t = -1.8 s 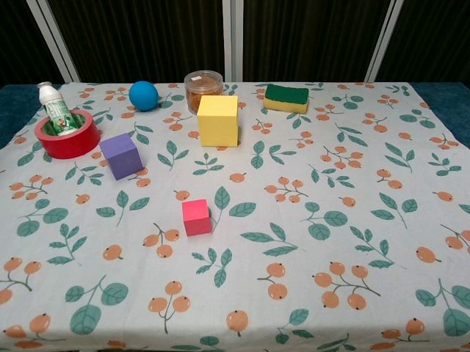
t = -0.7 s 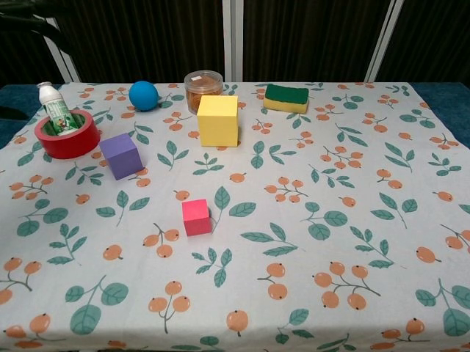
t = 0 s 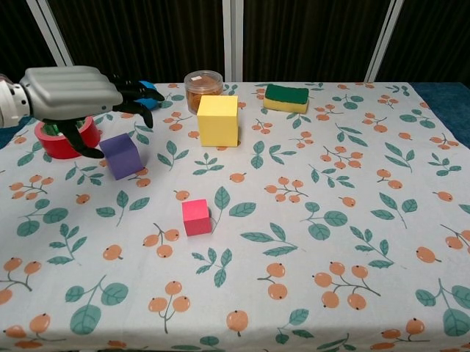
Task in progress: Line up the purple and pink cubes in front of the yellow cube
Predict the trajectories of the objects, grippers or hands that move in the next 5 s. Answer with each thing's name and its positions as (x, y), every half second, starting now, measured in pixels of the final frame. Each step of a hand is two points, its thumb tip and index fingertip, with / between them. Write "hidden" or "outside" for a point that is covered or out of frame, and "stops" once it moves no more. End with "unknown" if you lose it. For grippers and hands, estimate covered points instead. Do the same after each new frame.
purple cube: (121, 156) (121, 156) (157, 151) (193, 148) (218, 146) (225, 147) (225, 150) (225, 150) (225, 150) (223, 147) (216, 143)
five-fingered robot hand: (101, 155)/(150, 125) (98, 163)/(134, 141) (136, 156)/(172, 138) (173, 150)/(208, 136) (201, 147)/(233, 136) (206, 147)/(243, 135) (210, 144)/(258, 120) (227, 144)/(282, 106) (245, 155)/(304, 110) (236, 152)/(293, 107) (221, 151)/(281, 108)

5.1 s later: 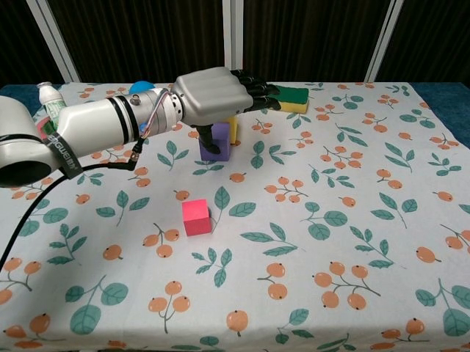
pink cube: (196, 217) (196, 217) (196, 217) (195, 218) (195, 207) (206, 166) (214, 160) (220, 159) stops
five-fingered robot hand: (218, 151)/(279, 109) (201, 183)/(261, 150) (173, 212)/(232, 186) (169, 222)/(213, 206) (179, 214)/(207, 202) (194, 173)/(218, 163) (203, 167)/(226, 158) (209, 165)/(232, 157) (206, 166)/(239, 155) (217, 157)/(272, 120) (224, 164)/(285, 122)

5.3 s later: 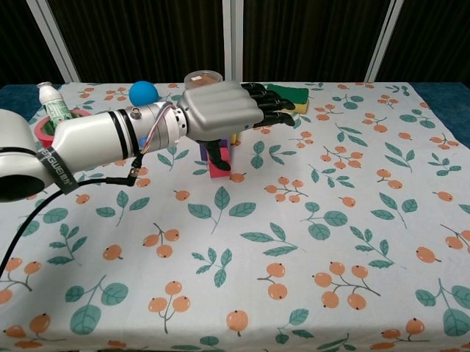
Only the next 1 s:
five-fingered robot hand: (228, 168)/(292, 124) (221, 167)/(285, 128) (219, 155)/(282, 102)

